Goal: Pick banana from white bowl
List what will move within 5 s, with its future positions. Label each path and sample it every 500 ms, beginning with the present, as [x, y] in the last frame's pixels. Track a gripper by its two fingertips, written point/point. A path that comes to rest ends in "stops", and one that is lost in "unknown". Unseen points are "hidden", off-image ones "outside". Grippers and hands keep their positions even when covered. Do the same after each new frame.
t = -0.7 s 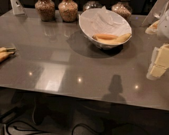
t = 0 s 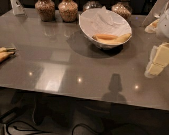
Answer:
robot gripper: [152, 77]/[147, 75] [143, 66]/[139, 65] [135, 56]/[131, 54] [126, 47]/[123, 45] [118, 40]/[115, 38] [115, 38]/[113, 36] [111, 35]/[109, 33] [111, 33]/[109, 31] [114, 35]/[112, 33] [118, 38]/[116, 36] [119, 41]/[117, 38]

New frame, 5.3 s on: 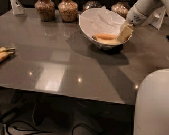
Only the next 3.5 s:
yellow banana: [115, 40] [115, 40] [115, 40] [115, 41] [115, 41] [114, 41] [112, 40] [110, 35]
robot gripper: [119, 42]/[117, 39] [118, 43]/[117, 39] [118, 43]/[117, 40] [118, 44]/[117, 41] [118, 44]/[117, 41] [117, 44]/[116, 41] [115, 43]/[114, 40] [115, 38]/[114, 35]

